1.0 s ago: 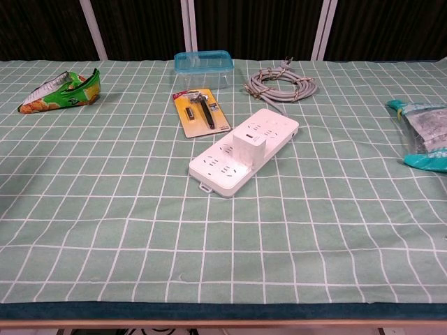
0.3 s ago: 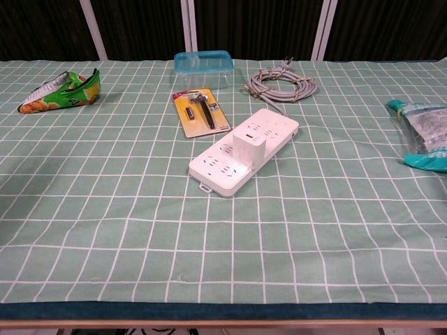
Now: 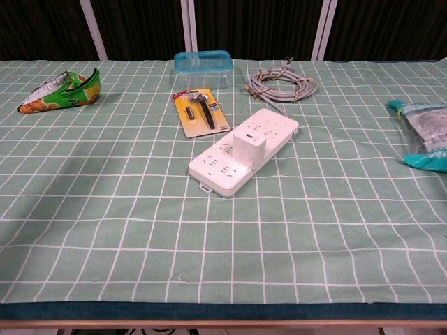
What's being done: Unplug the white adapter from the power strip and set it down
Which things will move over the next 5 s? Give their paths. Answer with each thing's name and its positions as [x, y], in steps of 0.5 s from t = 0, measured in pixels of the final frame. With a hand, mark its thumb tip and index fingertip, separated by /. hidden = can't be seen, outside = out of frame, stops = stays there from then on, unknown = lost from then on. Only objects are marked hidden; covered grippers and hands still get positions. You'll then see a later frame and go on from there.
left robot hand: outside [105, 156]/[147, 109] [183, 191]/[219, 154] [200, 200]/[230, 168] [200, 200]/[228, 172] [203, 202]/[230, 175] [204, 203]/[231, 175] stops
right robot hand: outside outside outside [406, 96]/[395, 8] [347, 108]/[296, 25] [332, 140]/[284, 83] [304, 163]/[258, 118] [279, 170]/[237, 126] [275, 162]/[236, 121] [269, 169]/[234, 133] [265, 170]/[235, 138]

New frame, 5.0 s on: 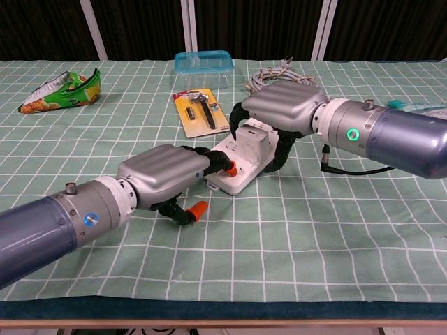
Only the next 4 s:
white adapter: [253, 144] [254, 145] [256, 147] [255, 141] [257, 119] [286, 87] [368, 83] [410, 166] [437, 192]
left robot hand: [207, 204]/[234, 174] [207, 204]/[235, 174] [209, 205]/[236, 175] [210, 206]/[236, 176] [210, 205]/[237, 175] [197, 179]/[225, 147] [142, 96]/[171, 52] [71, 106]/[96, 49] outside
right robot hand: [265, 170]/[235, 138] [267, 172]/[238, 138] [264, 169]/[241, 141] [263, 164]/[240, 135] [265, 143]/[242, 110] [292, 114]/[270, 78] [370, 110]/[351, 72] [411, 133]/[380, 73] outside

